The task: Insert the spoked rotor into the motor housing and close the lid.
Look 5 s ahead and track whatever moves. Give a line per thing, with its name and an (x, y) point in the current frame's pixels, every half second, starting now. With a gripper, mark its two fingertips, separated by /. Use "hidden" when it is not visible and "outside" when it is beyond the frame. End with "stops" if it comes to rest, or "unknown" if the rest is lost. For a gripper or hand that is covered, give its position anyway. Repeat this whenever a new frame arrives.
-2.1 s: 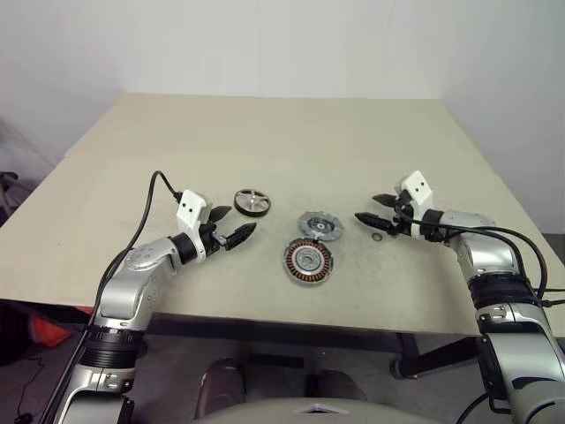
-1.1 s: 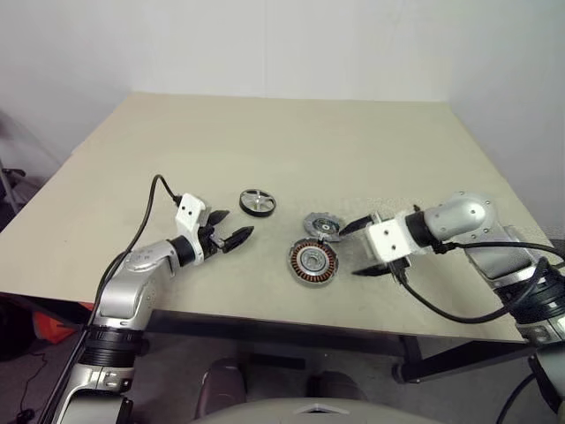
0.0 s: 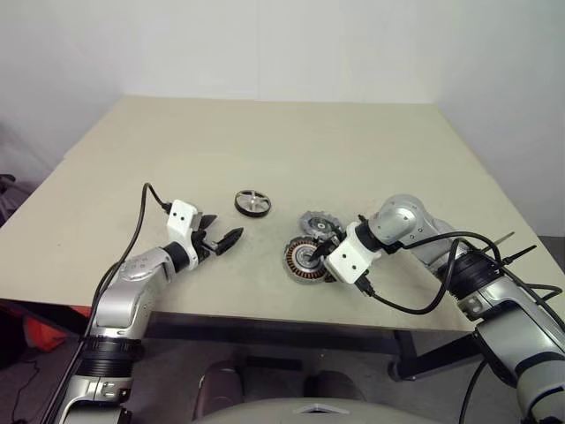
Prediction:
motor housing with copper coils: (307, 261) (311, 251) (316, 239) (321, 227) stops
gray round lid: (320, 225) (327, 219) (335, 212) (343, 204) stops
small metal ring: hidden hidden hidden (377, 237) (375, 236) (374, 235) (369, 231) (316, 222) stops
right gripper: (309, 260)/(325, 280) (317, 242)/(328, 266) (327, 219)/(332, 248) (338, 197)/(336, 231) (381, 215)/(370, 238) (376, 223)/(366, 241) (363, 223)/(359, 231) (309, 212)/(309, 225) (313, 219)/(313, 228) (315, 216)/(315, 227) (320, 210)/(319, 230)

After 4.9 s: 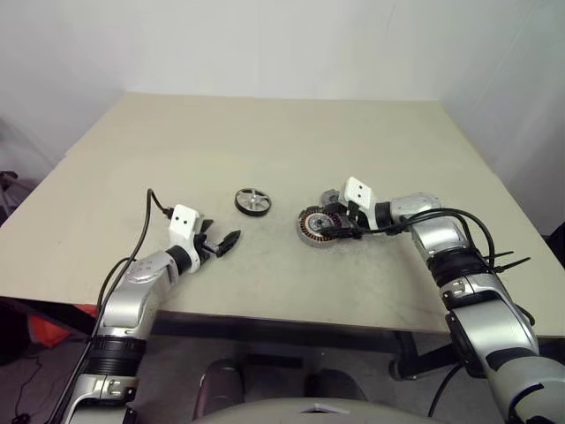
motor housing with copper coils: (320, 227) (320, 227) (319, 227) (320, 227) (320, 227) (320, 227) (320, 228) (320, 228) (320, 228) (321, 228) (332, 231)
gray round lid: (341, 203) (341, 203) (340, 203) (341, 203) (341, 203) (341, 203) (341, 204) (342, 204) (341, 204) (342, 204) (356, 207)
spoked rotor: (253, 201) (253, 201) (252, 201) (253, 201) (253, 202) (254, 203) (254, 203) (254, 203) (254, 203) (255, 204) (266, 203)
small metal ring: (320, 223) (320, 223) (319, 223) (320, 223) (320, 223) (320, 224) (320, 224) (320, 224) (320, 224) (321, 225) (332, 227)
left gripper: (214, 220)/(240, 231) (214, 221)/(240, 231) (211, 221)/(238, 231) (212, 213)/(239, 217) (209, 214)/(236, 217) (206, 215)/(233, 217) (205, 215)/(232, 217) (204, 216)/(231, 217) (204, 216)/(231, 217) (209, 213)/(233, 213) (239, 199)/(249, 193)
right gripper: (321, 208)/(320, 232) (316, 216)/(314, 222) (314, 214)/(313, 219) (317, 204)/(315, 209) (318, 215)/(316, 219) (317, 215)/(315, 219) (316, 210)/(314, 214) (317, 216)/(315, 220) (319, 215)/(317, 220) (317, 214)/(316, 218) (319, 183)/(317, 187)

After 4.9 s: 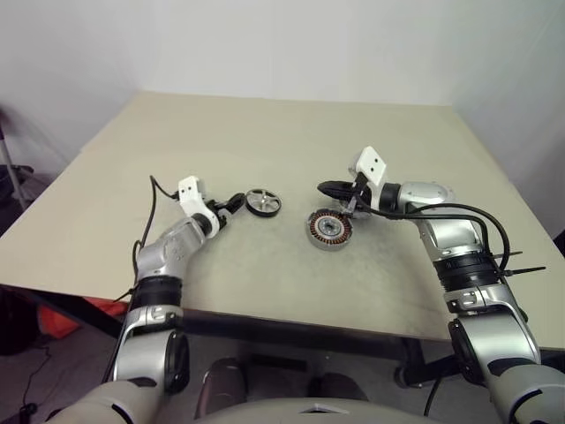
motor housing with copper coils: (329, 230) (344, 234) (350, 236) (349, 236) (349, 236) (344, 234) (340, 233) stops
gray round lid: (352, 206) (369, 211) (375, 213) (374, 212) (373, 212) (367, 211) (364, 209) stops
spoked rotor: (263, 202) (277, 204) (283, 205) (281, 206) (281, 205) (275, 203) (273, 203) (271, 203) (269, 202) (270, 202) (308, 205)
small metal ring: (329, 226) (344, 231) (350, 232) (349, 232) (349, 232) (344, 230) (340, 229) stops
left gripper: (233, 200)/(245, 193) (261, 198)/(269, 192) (275, 201)/(282, 195) (279, 210)/(284, 204) (289, 217)/(294, 213) (308, 221)/(314, 217) (301, 221)/(306, 218) (275, 210)/(280, 206) (269, 207)/(272, 203) (269, 207)/(272, 203) (305, 210)/(310, 206)
right gripper: (319, 184)/(317, 187) (319, 182)/(318, 185) (321, 181)/(319, 184) (325, 180)/(324, 184) (349, 187)/(347, 190) (381, 191)/(379, 195) (369, 195)/(367, 199) (361, 192)/(359, 195) (359, 190)/(357, 194) (362, 190)/(360, 193) (393, 212)/(391, 215)

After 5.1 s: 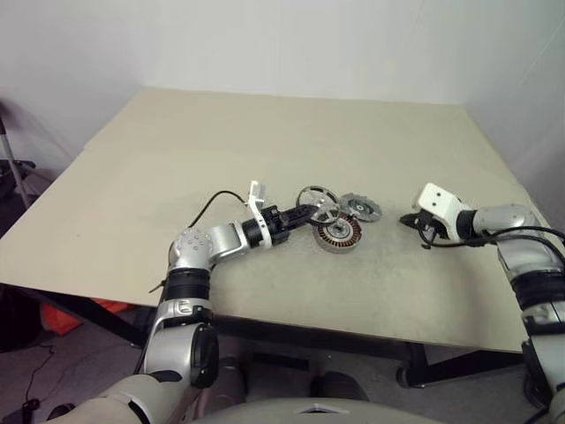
motor housing with copper coils: (337, 231) (337, 231) (337, 231) (336, 231) (334, 230) (335, 230) (334, 229) (328, 228) (326, 226) (323, 223) (311, 219)
gray round lid: (360, 208) (360, 208) (360, 208) (362, 209) (365, 212) (365, 212) (364, 212) (359, 210) (360, 211) (361, 215) (351, 218)
spoked rotor: (318, 206) (333, 215) (338, 223) (338, 226) (335, 225) (336, 226) (335, 226) (329, 224) (327, 222) (324, 219) (311, 216)
left gripper: (314, 211)/(319, 207) (329, 218)/(333, 215) (334, 227)/(338, 223) (321, 215)/(326, 210) (292, 203)/(297, 198) (277, 211)/(281, 207) (264, 217)/(268, 213) (257, 217)/(260, 212) (254, 217)/(257, 213) stops
right gripper: (401, 217)/(399, 221) (400, 224)/(398, 227) (396, 220)/(395, 223) (389, 211)/(388, 215) (375, 206)/(373, 210) (354, 202)/(351, 206) (350, 213)/(350, 223) (347, 226)/(352, 246) (342, 225)/(347, 245) (335, 220)/(339, 240) (320, 216)/(322, 236)

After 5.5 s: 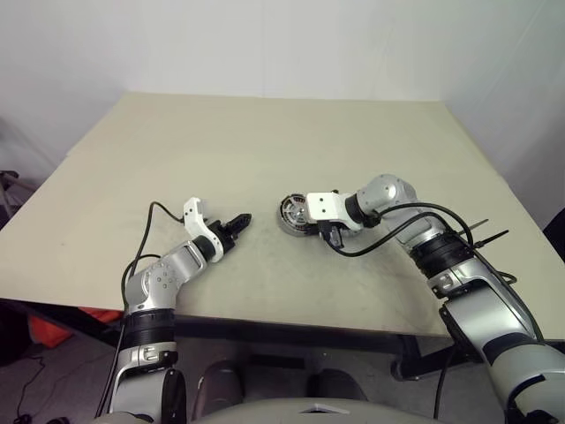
gray round lid: (341, 221) (334, 221) (342, 222) (347, 223) (348, 223) (344, 220) (337, 207) (318, 196) (306, 198) stops
left gripper: (249, 219)/(252, 214) (246, 220)/(249, 215) (238, 216)/(243, 208) (251, 214)/(256, 206) (249, 216)/(253, 208) (247, 216)/(251, 208) (245, 216)/(250, 208) (245, 217)/(249, 210) (241, 216)/(245, 208) stops
right gripper: (305, 212)/(305, 231) (294, 211)/(292, 227) (314, 178)/(312, 176) (357, 209)/(351, 201) (362, 232)/(357, 223) (353, 225)/(347, 216) (335, 202)/(331, 192) (312, 182)/(306, 173) (300, 191)/(294, 185) (304, 187)/(292, 188) (308, 187)/(290, 196)

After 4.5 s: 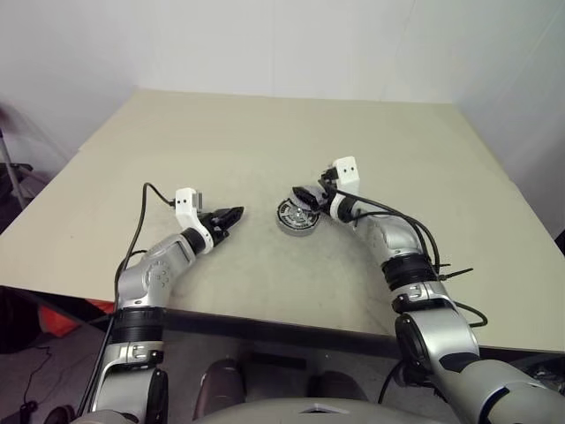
motor housing with copper coils: (298, 216) (298, 216) (299, 217) (302, 219) (304, 222) stops
gray round lid: (305, 198) (305, 199) (306, 200) (306, 207) (304, 217) (304, 219) (304, 216) (305, 222) stops
left gripper: (240, 215)/(245, 207) (237, 214)/(242, 206) (237, 214)/(241, 206) (237, 214)/(241, 207) (237, 215)/(241, 207) (237, 215)/(241, 208) (254, 210)/(259, 202) (259, 211)/(263, 203) (257, 214)/(261, 206) stops
right gripper: (304, 187)/(292, 188) (308, 187)/(290, 196) (311, 188)/(295, 197) (312, 193)/(296, 208) (310, 200)/(293, 219) (308, 201)/(292, 222) (306, 199)/(291, 220) (306, 206)/(292, 226) stops

